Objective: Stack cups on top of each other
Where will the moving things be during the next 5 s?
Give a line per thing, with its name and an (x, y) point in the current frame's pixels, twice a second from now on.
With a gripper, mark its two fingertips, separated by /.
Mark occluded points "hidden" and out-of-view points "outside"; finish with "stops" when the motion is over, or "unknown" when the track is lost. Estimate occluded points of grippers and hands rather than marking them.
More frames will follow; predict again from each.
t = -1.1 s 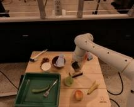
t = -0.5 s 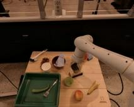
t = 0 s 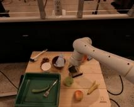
metal cup: (73, 71) (70, 75) (69, 78) (68, 79) (67, 80) stops
robot's right gripper: (72, 72)/(71, 72) (69, 76)/(68, 76) (67, 79)/(66, 79) (68, 81)/(63, 80) (72, 83)/(59, 79) (74, 83)/(59, 79) (74, 83)/(59, 79) stops

